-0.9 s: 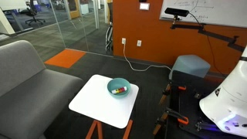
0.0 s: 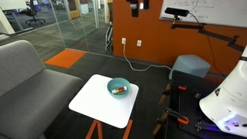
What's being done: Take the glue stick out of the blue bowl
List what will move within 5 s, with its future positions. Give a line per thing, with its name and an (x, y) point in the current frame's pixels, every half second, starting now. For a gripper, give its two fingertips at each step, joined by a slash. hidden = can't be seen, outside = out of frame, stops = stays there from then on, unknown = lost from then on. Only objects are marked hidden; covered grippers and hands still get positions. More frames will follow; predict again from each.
glue stick: (119, 90) (119, 90) (119, 90) (119, 90) (119, 90) (119, 90) (119, 90) (119, 90) (119, 90) (119, 90) (116, 85)
gripper: (144, 10)/(134, 16) (133, 42)/(121, 48) (133, 58)/(120, 62) (129, 68)/(115, 68) (128, 67)/(114, 67) (129, 74)/(118, 71) (128, 82)/(119, 78) (126, 86)/(118, 81) (126, 89)/(119, 84) (124, 90)/(119, 87) (122, 90)/(119, 88)

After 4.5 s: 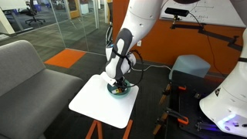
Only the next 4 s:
glue stick: (119, 90) (116, 84) (112, 78) (108, 73) (102, 76) (99, 81) (98, 84) stops
gripper: (123, 91)/(119, 87) (122, 89)/(119, 87) (120, 75)/(116, 73) (112, 72)/(109, 71) (103, 76)/(99, 75) (100, 81)/(97, 81) (100, 83)/(97, 82) (101, 82)/(93, 80) (98, 75)/(89, 72)

